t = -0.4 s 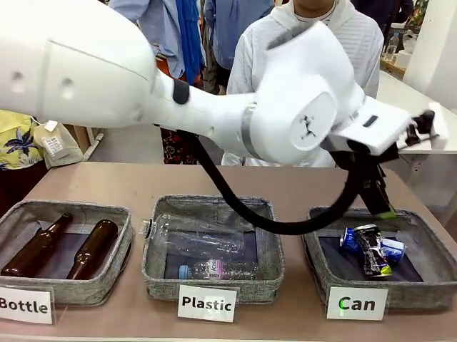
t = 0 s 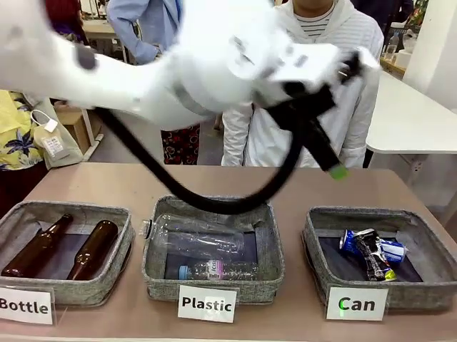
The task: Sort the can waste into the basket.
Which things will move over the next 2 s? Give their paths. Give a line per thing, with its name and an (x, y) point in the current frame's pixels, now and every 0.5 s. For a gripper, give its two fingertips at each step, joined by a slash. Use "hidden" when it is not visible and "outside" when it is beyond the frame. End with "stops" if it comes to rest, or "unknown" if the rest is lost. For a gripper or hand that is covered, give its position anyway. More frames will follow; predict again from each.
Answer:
robot's left gripper: (336, 171)/(324, 144) (164, 115)/(164, 121) (84, 127)/(94, 156) (82, 142)/(89, 173) (82, 136)/(90, 168)
robot's right gripper: outside (397, 195)/(402, 156) (353, 206)/(348, 166) stops

